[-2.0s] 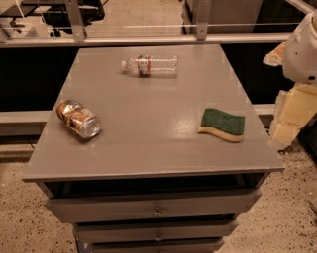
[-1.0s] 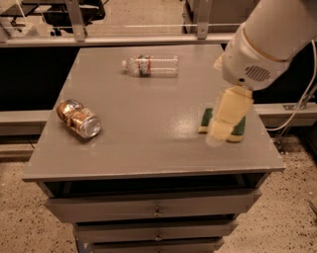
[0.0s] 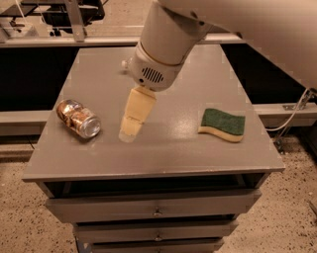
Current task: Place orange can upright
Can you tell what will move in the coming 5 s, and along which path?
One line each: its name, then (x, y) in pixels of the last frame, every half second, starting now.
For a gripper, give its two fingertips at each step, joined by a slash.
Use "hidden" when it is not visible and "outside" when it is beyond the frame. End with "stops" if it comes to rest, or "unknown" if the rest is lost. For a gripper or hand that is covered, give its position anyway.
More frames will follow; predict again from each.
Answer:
orange can: (79, 119) (79, 119) (79, 119) (79, 119) (79, 119) (79, 119) (79, 119) (81, 116) (86, 112) (86, 101) (87, 83)
robot gripper: (126, 139)/(127, 67) (113, 135)/(119, 66) (87, 127)/(103, 63) (65, 126)/(93, 66) (49, 124)/(89, 73) (44, 128)/(92, 82) (46, 132)/(96, 87) (62, 129)/(96, 94) (74, 124)/(94, 99) (73, 112)/(92, 90) (72, 92)/(85, 73)

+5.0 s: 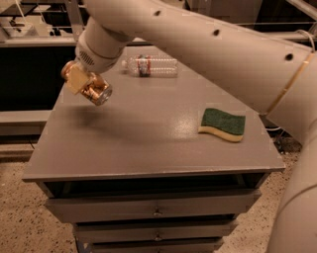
orange can: (87, 83) (81, 72) (68, 65) (58, 61) (58, 64) (59, 70) (63, 83) (68, 93) (71, 103) (74, 105) (76, 108)
robot gripper: (72, 92)/(85, 73) (65, 80)/(75, 60) (50, 72)/(63, 50) (39, 68)/(55, 45) (39, 70)/(56, 48) (41, 76)/(59, 55) (47, 88)/(65, 68) (51, 98)/(72, 79) (55, 107)/(76, 89) (57, 118)/(89, 90) (59, 129)/(102, 91)

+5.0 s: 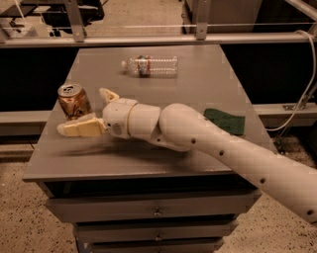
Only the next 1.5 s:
robot gripper: (59, 129)/(102, 91) (85, 114)/(122, 71) (111, 99)/(142, 52) (128, 88)/(156, 39)

